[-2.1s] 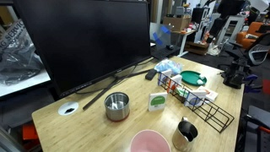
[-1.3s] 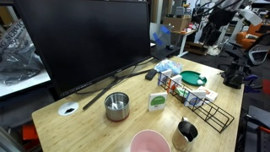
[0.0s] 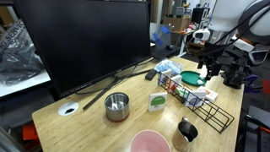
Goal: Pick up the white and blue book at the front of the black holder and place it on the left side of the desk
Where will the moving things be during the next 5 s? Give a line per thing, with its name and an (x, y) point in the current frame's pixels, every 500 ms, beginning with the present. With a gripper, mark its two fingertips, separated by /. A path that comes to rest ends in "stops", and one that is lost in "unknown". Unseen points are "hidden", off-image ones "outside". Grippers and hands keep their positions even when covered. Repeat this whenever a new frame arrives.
white and blue book: (195, 98) (195, 98) (195, 98) (195, 98) (195, 98) (195, 98) (194, 96) (193, 95) (191, 88) (194, 82) (198, 70)
white and purple book: (165, 78) (165, 78) (165, 78) (165, 78) (165, 78) (165, 78) (166, 80) (166, 81) stops
gripper: (199, 69)/(207, 79) (197, 81)/(207, 91) (194, 87)/(206, 97) (192, 88)/(203, 98) (191, 89)/(201, 99) (193, 94)/(198, 99) (195, 95)/(196, 97) (194, 92)/(195, 94) (192, 87)/(194, 89) (195, 80)/(196, 82) (201, 69)/(202, 72)

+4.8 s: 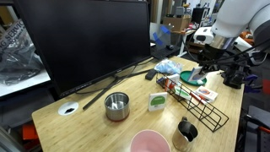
white and blue book: (198, 74) (199, 63) (200, 45) (189, 69) (179, 92) (178, 108) (175, 117) (170, 120) (167, 121) stops
gripper: (199, 72)/(200, 74) (202, 61)/(203, 64) (204, 42)/(205, 46) (189, 57)/(191, 60) (178, 88)/(181, 91) (177, 103)/(181, 105) (174, 113)/(177, 115) (168, 118)/(171, 120) (166, 115)/(169, 116) (167, 117)/(170, 119) (164, 115)/(173, 120)

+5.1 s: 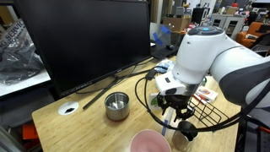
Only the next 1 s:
gripper: (164, 114)/(174, 120) (160, 109)/(179, 119) (161, 99)/(180, 110)

